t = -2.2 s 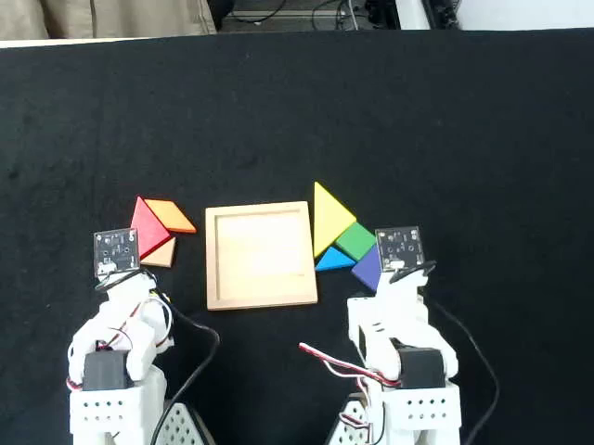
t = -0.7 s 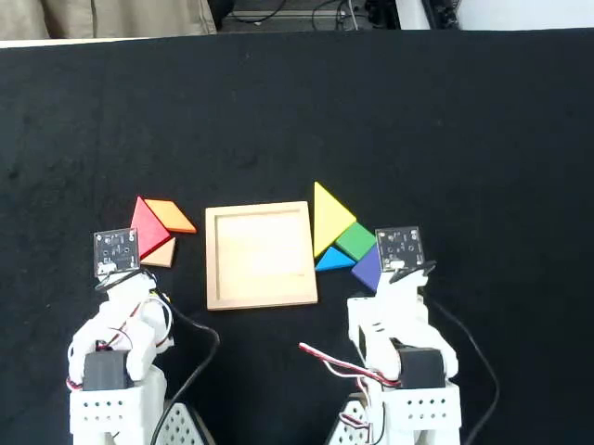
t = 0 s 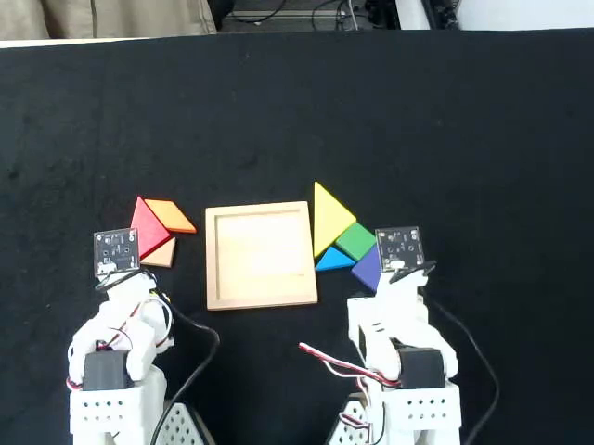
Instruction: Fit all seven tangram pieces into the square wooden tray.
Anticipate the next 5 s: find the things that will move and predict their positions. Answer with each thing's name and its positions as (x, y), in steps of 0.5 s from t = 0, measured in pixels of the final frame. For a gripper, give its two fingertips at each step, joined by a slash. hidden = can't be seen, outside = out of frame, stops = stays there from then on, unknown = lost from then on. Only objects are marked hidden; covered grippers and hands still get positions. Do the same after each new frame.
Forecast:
left gripper: (146, 289)/(154, 290) (142, 282)/(150, 282) (121, 244)/(128, 242) (128, 251)/(150, 248) (134, 257)/(167, 252) stops
right gripper: (386, 286)/(378, 287) (385, 281)/(377, 282) (382, 254)/(374, 257) (378, 229)/(369, 232) (369, 208)/(356, 211) (345, 203)/(316, 208) (341, 201)/(307, 208) (341, 206)/(307, 214) (341, 207)/(308, 215) (340, 208)/(313, 217) (339, 200)/(312, 209)

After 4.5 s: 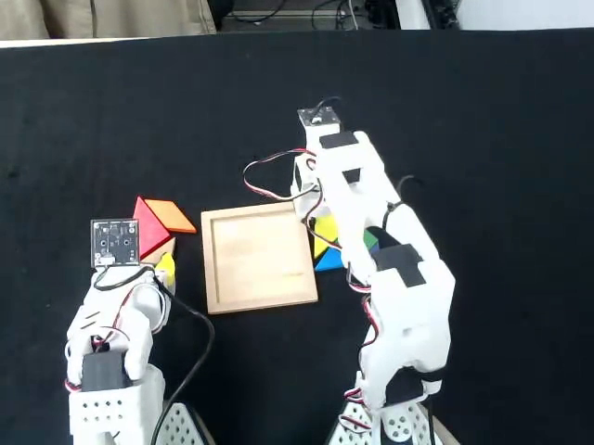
yellow triangle: (329, 220) (329, 212) (328, 205) (328, 197) (280, 228) (233, 259) (236, 262) (236, 263) (230, 261) (224, 258) (224, 257)
left gripper: (134, 257)/(167, 252) (134, 256)/(167, 251) (134, 256)/(167, 250) (134, 255)/(167, 248) (129, 252)/(162, 246) (123, 249)/(158, 243) (123, 249)/(158, 243) (123, 249)/(158, 243) (123, 249)/(158, 243) (123, 249)/(158, 243) (118, 246)/(152, 239)
right gripper: (340, 208)/(313, 217) (339, 200)/(312, 209) (339, 192)/(312, 201) (339, 184)/(312, 193) (290, 213)/(265, 226) (240, 242)/(219, 260) (243, 244)/(220, 263) (265, 248)/(252, 267) (259, 249)/(250, 267) (246, 248)/(237, 266) (293, 231)/(282, 244)

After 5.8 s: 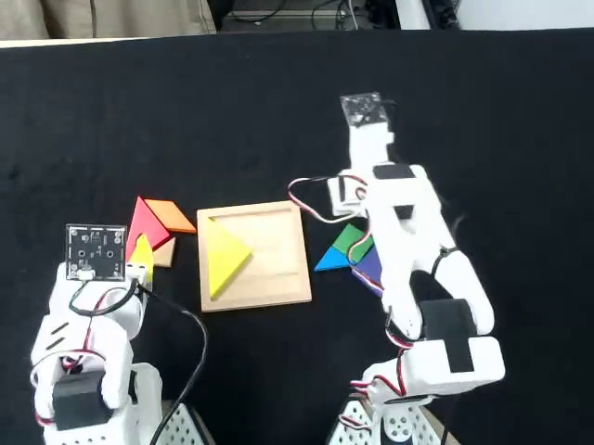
left gripper: (110, 240)/(144, 234) (116, 229)/(151, 226) (122, 219)/(158, 219) (126, 223)/(168, 222) (128, 221)/(172, 219) (127, 219)/(171, 218) (127, 219)/(171, 221) (129, 223)/(172, 226) (129, 223)/(169, 224) (130, 221)/(164, 219) (129, 220)/(158, 214)

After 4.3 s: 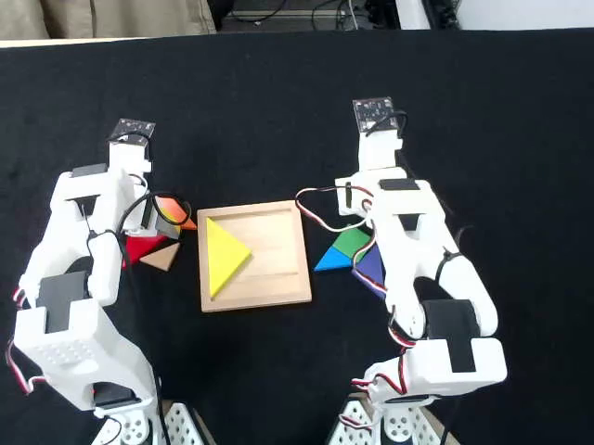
red triangle: (143, 232) (142, 230) (142, 224) (182, 226) (221, 238) (243, 252) (265, 266) (274, 268) stops
left gripper: (130, 222)/(166, 221) (129, 220)/(160, 216) (128, 214)/(157, 208) (168, 217)/(196, 207) (208, 231)/(234, 217) (229, 246)/(253, 230) (250, 261)/(273, 243) (254, 264)/(313, 213) (241, 236)/(275, 208) (241, 229)/(256, 219) (248, 237)/(256, 234)
right gripper: (376, 212)/(363, 215) (376, 212)/(363, 215) (376, 212)/(363, 215) (380, 212)/(367, 215) (385, 212)/(372, 213) (388, 211)/(375, 212) (390, 210)/(377, 211) (391, 210)/(378, 211) stops

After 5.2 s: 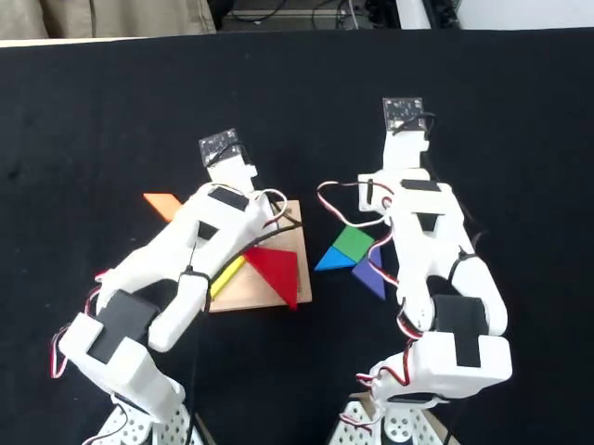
red triangle: (278, 270) (278, 272) (278, 281) (278, 281) (277, 281) (272, 274) (267, 268) (261, 273) (253, 282) stops
left gripper: (250, 241)/(257, 238) (246, 247)/(253, 245) (254, 276)/(262, 275) (277, 274)/(284, 273) (307, 294)/(314, 294) (306, 284)/(313, 284) (296, 260)/(304, 260) (287, 257)/(295, 257) (272, 258)/(279, 258) (248, 239)/(255, 238) (239, 247)/(246, 246)
right gripper: (394, 212)/(381, 213) (394, 212)/(381, 213) (394, 212)/(381, 213) (406, 213)/(393, 213) (437, 215)/(424, 212) (444, 215)/(431, 211) stops

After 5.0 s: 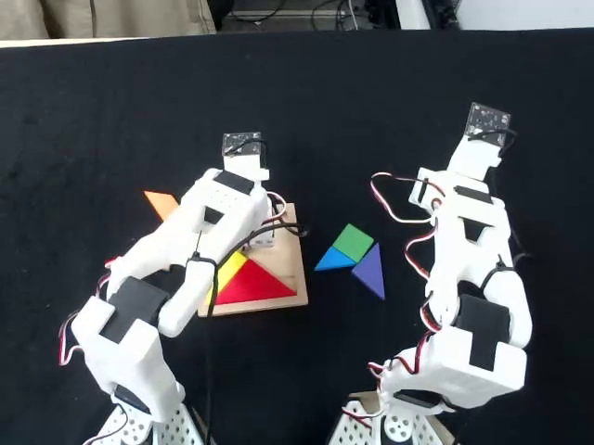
orange parallelogram: (168, 209) hidden (168, 209) (168, 209) (168, 209) (169, 210) (165, 211) (230, 228) (270, 265) (276, 267) (281, 269)
left gripper: (239, 247)/(246, 246) (227, 199)/(237, 197) (122, 219)/(133, 220) (124, 220)/(171, 209) (141, 213)/(174, 185) (148, 213)/(175, 190) (150, 210)/(169, 196) (216, 222)/(238, 212) (257, 260)/(278, 249) (261, 262)/(283, 251) (265, 265)/(287, 252)

